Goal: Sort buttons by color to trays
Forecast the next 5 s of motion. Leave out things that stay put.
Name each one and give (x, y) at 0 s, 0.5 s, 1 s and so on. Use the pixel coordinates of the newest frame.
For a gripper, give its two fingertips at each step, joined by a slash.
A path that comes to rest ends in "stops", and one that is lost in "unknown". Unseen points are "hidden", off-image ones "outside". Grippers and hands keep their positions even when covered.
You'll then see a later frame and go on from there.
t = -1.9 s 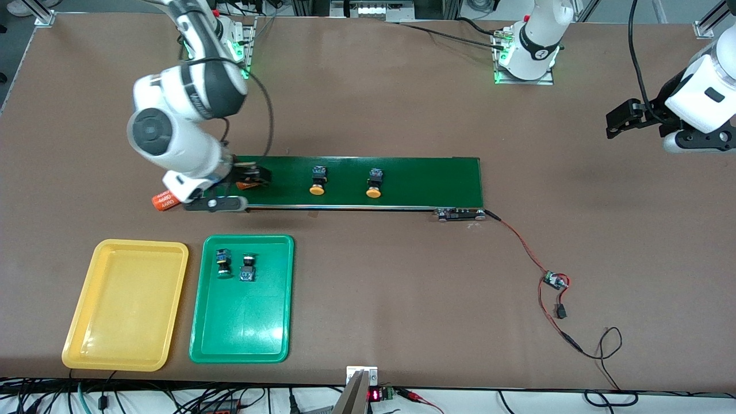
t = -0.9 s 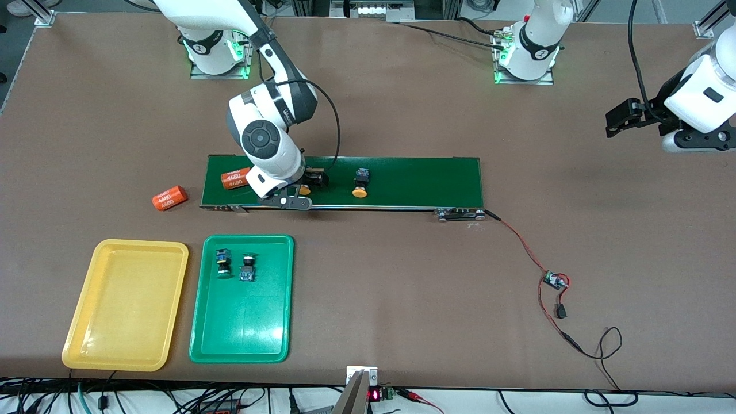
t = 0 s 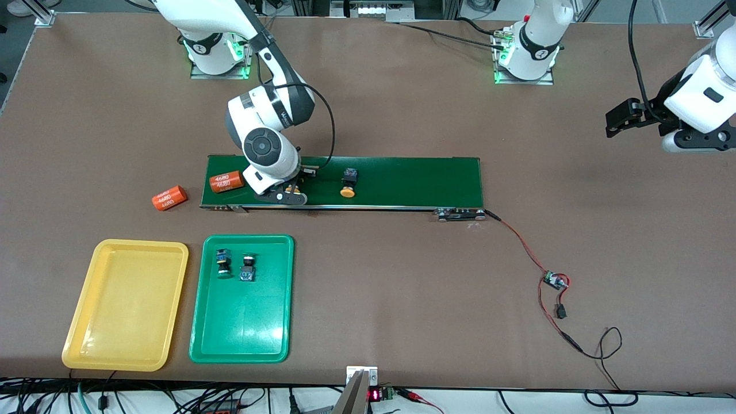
yellow-capped push button: (292, 182) (241, 227) (173, 251) (156, 263) stops
yellow-capped push button: (348, 183) (341, 183) (334, 183) (327, 183) (320, 183) (313, 183) (306, 183) (299, 183) (292, 183) (272, 192) (232, 214)
orange cylinder: (225, 182) (220, 182) (212, 183) (204, 184) (191, 196) (185, 211) (187, 221) (189, 226) stops
robot's right gripper: (289, 174)/(302, 176) (246, 215)/(260, 218) (168, 247)/(181, 250) (145, 259)/(158, 261) (141, 261)/(165, 263) (156, 247)/(189, 249) (239, 218)/(274, 221) (277, 190)/(309, 198) (276, 178)/(306, 186) (278, 175)/(298, 181) (280, 182)/(293, 186)

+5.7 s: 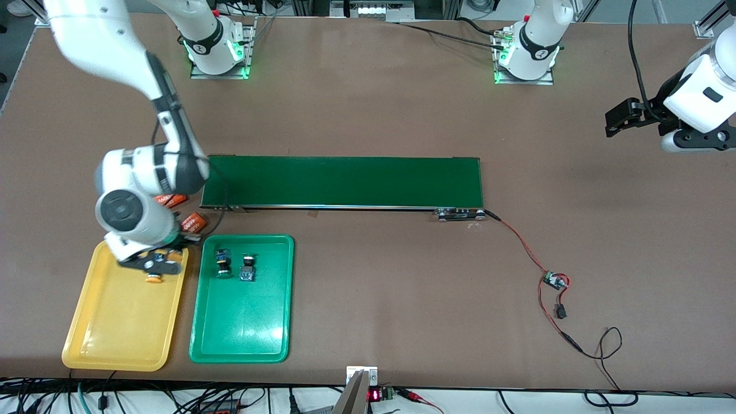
yellow-capped push button: (175, 246) (131, 263) (117, 272) (122, 277) stops
robot's right gripper: (172, 239)/(187, 242) (122, 257)/(138, 258) (111, 268)/(127, 268) (106, 273)/(132, 273) (93, 261)/(130, 262) (60, 221)/(102, 221) (37, 169)/(82, 172) (24, 163)/(69, 168) (33, 165)/(78, 168) (33, 164)/(78, 167) (30, 153)/(75, 156)

